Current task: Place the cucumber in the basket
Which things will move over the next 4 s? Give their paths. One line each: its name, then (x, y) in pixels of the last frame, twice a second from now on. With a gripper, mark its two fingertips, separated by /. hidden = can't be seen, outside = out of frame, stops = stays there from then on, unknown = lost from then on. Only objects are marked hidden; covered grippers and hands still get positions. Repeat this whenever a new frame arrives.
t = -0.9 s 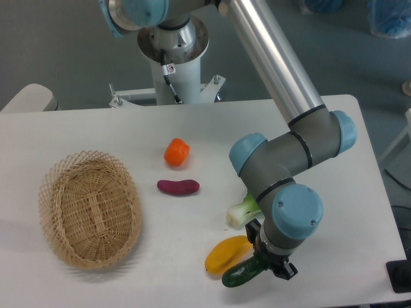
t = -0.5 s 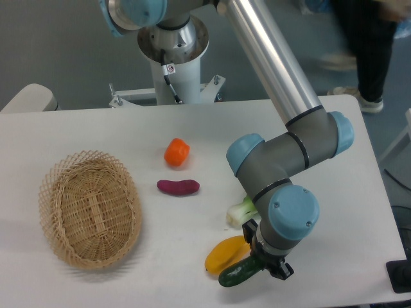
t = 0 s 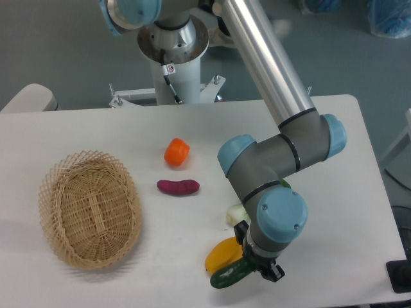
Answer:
dark green cucumber: (243, 267) (220, 256) (183, 238) (136, 215) (107, 211) (102, 217) stops
gripper: (255, 265)/(252, 261) (244, 262)/(241, 259) (196, 235)/(194, 231) (140, 213)/(138, 210) (116, 211)/(113, 205) (110, 222)/(94, 194) (142, 230)/(121, 202) (199, 249)/(173, 220) (242, 266)/(216, 235)

